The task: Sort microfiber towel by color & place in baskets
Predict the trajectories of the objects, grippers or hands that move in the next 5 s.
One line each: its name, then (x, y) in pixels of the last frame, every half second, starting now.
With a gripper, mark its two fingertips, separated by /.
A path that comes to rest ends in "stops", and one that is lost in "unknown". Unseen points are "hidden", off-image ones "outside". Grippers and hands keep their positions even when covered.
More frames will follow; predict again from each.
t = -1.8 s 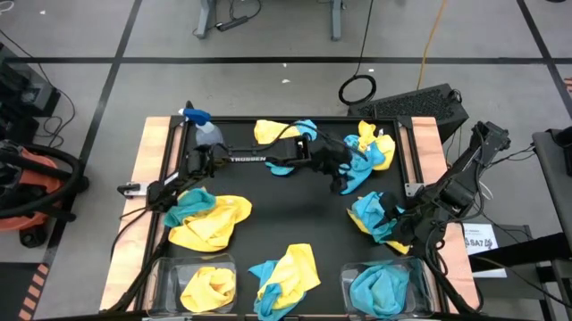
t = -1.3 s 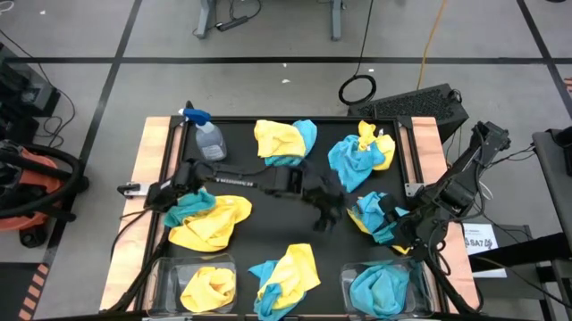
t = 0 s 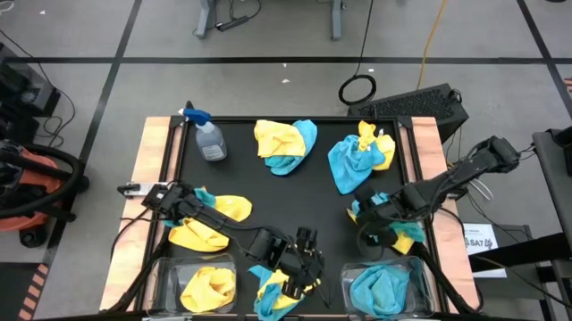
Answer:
blue microfiber towel: (372, 211) (370, 209) (367, 206) (366, 204) (366, 204) (364, 212) (367, 232) (375, 261) (383, 289) (380, 289) (376, 283)
robot's left gripper: (319, 255)/(313, 277) (319, 256)/(313, 277) (319, 256)/(313, 277) (319, 256)/(313, 277) (319, 254)/(314, 275) (326, 231)/(326, 252) (343, 213)/(348, 234) (339, 233)/(337, 254) (338, 232)/(336, 253) (329, 234)/(327, 255) (324, 243)/(322, 264)
robot's right gripper: (362, 226)/(357, 216) (358, 210)/(354, 200) (357, 201)/(355, 191) (360, 208)/(358, 200) (359, 206)/(358, 205) (350, 207)/(350, 207) (364, 221)/(363, 220) (397, 272)/(397, 272) (389, 297)/(389, 297) (374, 293)/(374, 293) (373, 292)/(373, 292)

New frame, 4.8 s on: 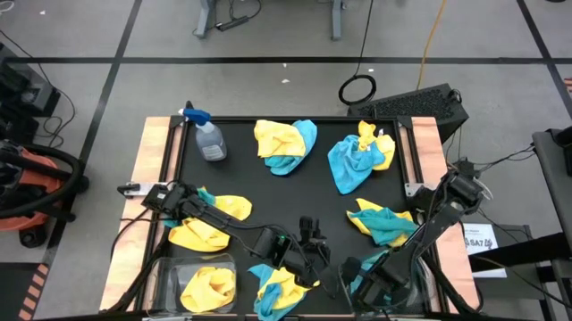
robot's left gripper: (326, 240)/(324, 261) (324, 243)/(322, 264) (325, 239)/(323, 260) (323, 230)/(321, 250) (324, 224)/(322, 243) (321, 214)/(319, 233) (321, 212)/(319, 232) (321, 217)/(318, 237) (320, 220)/(317, 239) (319, 222)/(317, 242) (324, 235)/(320, 255)
robot's right gripper: (371, 291)/(371, 291) (376, 296)/(371, 292) (385, 293)/(373, 282) (382, 256)/(375, 244) (378, 245)/(372, 237) (388, 233)/(383, 225) (390, 230)/(387, 222) stops

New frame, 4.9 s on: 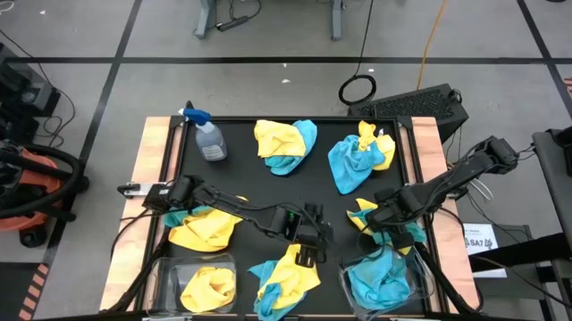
yellow microfiber towel: (291, 276) (291, 276) (291, 277) (290, 278) (290, 278) (291, 268) (291, 255) (297, 242) (303, 236) stops
blue microfiber towel: (274, 291) (274, 291) (274, 291) (274, 291) (275, 289) (276, 287) (282, 282) (289, 274) (293, 270) stops
robot's left gripper: (324, 229)/(321, 248) (308, 255)/(303, 274) (299, 270)/(294, 288) (296, 274)/(293, 283) (295, 281)/(295, 281) (298, 271)/(297, 272) (297, 244)/(296, 244) (295, 248)/(293, 257) (300, 253)/(298, 265) (301, 253)/(297, 278) (295, 257)/(294, 264)

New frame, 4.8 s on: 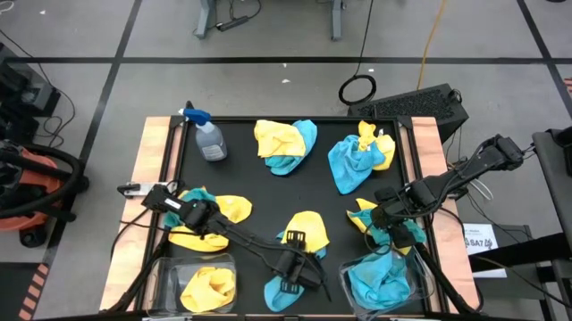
yellow microfiber towel: (304, 235) (304, 235) (300, 232) (272, 234) (242, 255) (220, 274) (215, 281) stops
robot's left gripper: (299, 251)/(296, 268) (293, 253)/(293, 254) (288, 238)/(288, 239) (270, 230)/(270, 231) (236, 244)/(236, 244) (208, 266)/(207, 267) (193, 263)/(193, 264) (209, 273)/(209, 274) (215, 287)/(214, 288) (216, 279)/(216, 282) (216, 279)/(215, 284)
robot's right gripper: (386, 233)/(382, 221) (386, 233)/(382, 221) (386, 233)/(382, 221) (386, 233)/(382, 221) (386, 233)/(381, 221) (383, 234)/(379, 222) (381, 234)/(378, 223) (377, 235)/(373, 223) (372, 238)/(367, 226) (368, 238)/(363, 226) (356, 236)/(352, 224)

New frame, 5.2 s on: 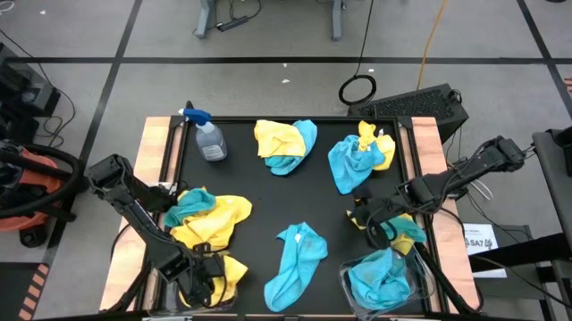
yellow microfiber towel: (218, 281) (214, 282) (214, 282) (210, 283) (203, 285) stops
robot's left gripper: (214, 276)/(214, 287) (204, 288)/(206, 308) (216, 265)/(218, 286) (224, 271)/(224, 280) (219, 279)/(218, 281) (219, 280)/(219, 285) (227, 267)/(227, 276) (251, 226)/(252, 234) (263, 206)/(265, 213) (295, 203)/(296, 211) (297, 208)/(297, 216)
robot's right gripper: (351, 233)/(347, 221) (343, 227)/(338, 214) (343, 226)/(338, 214) (344, 226)/(340, 214) (344, 226)/(340, 213) (345, 226)/(340, 214) (336, 218)/(332, 205) (324, 195)/(322, 181) (306, 177)/(306, 165) (298, 168)/(300, 157) (290, 153)/(294, 143)

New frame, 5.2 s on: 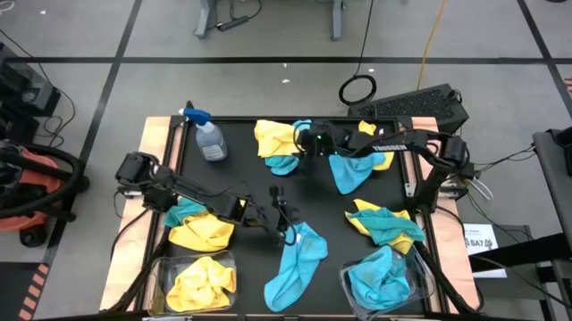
blue microfiber towel: (296, 267) (296, 267) (296, 267) (296, 267) (294, 268) (293, 267) (307, 259) (354, 249) (388, 244) (395, 255) (389, 267)
robot's left gripper: (299, 211)/(299, 219) (294, 215)/(294, 222) (291, 212)/(290, 219) (285, 230)/(284, 238) (281, 248)/(279, 255) (280, 253)/(278, 260) (282, 251)/(279, 259) (288, 245)/(286, 252) (293, 237)/(291, 245) (296, 228)/(294, 235) (299, 221)/(298, 228)
robot's right gripper: (292, 154)/(295, 144) (305, 175)/(305, 165) (314, 230)/(306, 221) (312, 254)/(303, 245) (305, 260)/(294, 247) (304, 259)/(298, 250) (312, 244)/(311, 243) (358, 241)/(358, 241) (404, 237)/(404, 236) (408, 254)/(408, 253) (385, 285)/(385, 285)

